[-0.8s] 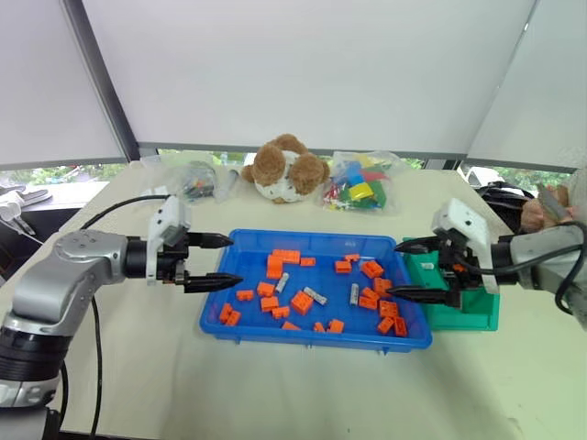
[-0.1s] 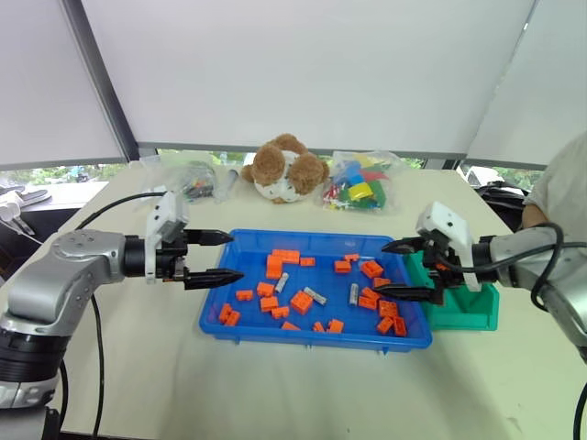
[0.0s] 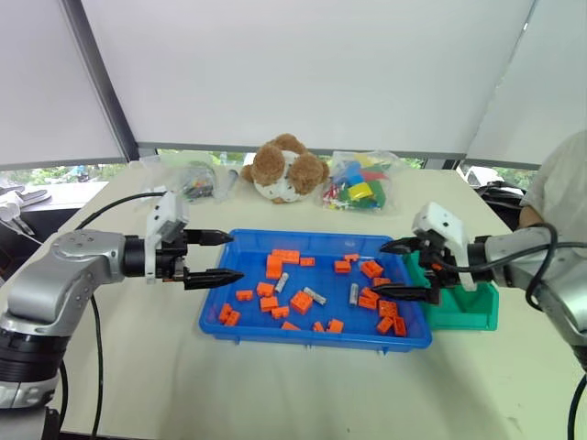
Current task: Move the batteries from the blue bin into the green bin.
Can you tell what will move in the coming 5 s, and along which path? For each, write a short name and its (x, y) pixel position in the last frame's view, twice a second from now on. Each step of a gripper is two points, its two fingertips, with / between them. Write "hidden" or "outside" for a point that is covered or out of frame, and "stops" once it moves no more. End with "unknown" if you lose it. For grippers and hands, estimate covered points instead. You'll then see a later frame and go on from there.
gray battery: (282, 282) (282, 282) (282, 282) (280, 282) (298, 262) (347, 221) hidden hidden hidden hidden (438, 284)
gray battery: (315, 295) (315, 295) (315, 295) (315, 295) (315, 295) (314, 295) (312, 295) (311, 295) (310, 295) (309, 294) (388, 228)
left gripper: (234, 238)/(245, 274) (232, 239)/(242, 276) (231, 240)/(240, 278) (230, 240)/(238, 279) (232, 240)/(241, 278) (237, 240)/(246, 278) (241, 240)/(249, 278) (244, 240)/(251, 278) (244, 242)/(252, 279) stops
right gripper: (379, 248)/(370, 289) (339, 256)/(329, 292) (299, 264)/(289, 296) (282, 268)/(272, 295) (299, 256)/(289, 273) (347, 226)/(338, 240) (352, 239)/(343, 264) (357, 252)/(348, 288) (334, 274)/(325, 301) (316, 287)/(308, 300) (394, 226)/(386, 234)

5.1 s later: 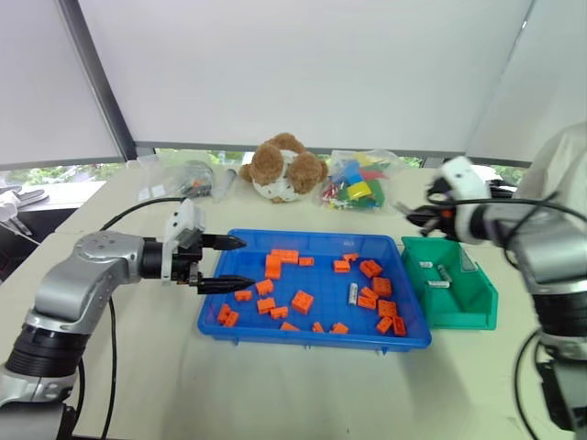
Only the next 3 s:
gray battery: (407, 212) (441, 278) (450, 297) hidden hidden (449, 296) (449, 296)
gray battery: (353, 293) (353, 293) (353, 293) (353, 293) (352, 293) (426, 243) (437, 278)
right gripper: (413, 210)/(405, 217) (446, 231)/(423, 258) (378, 259)/(363, 293) (355, 277)/(348, 309) (353, 280)/(348, 304) (429, 233)/(414, 255) (454, 242)/(430, 268)

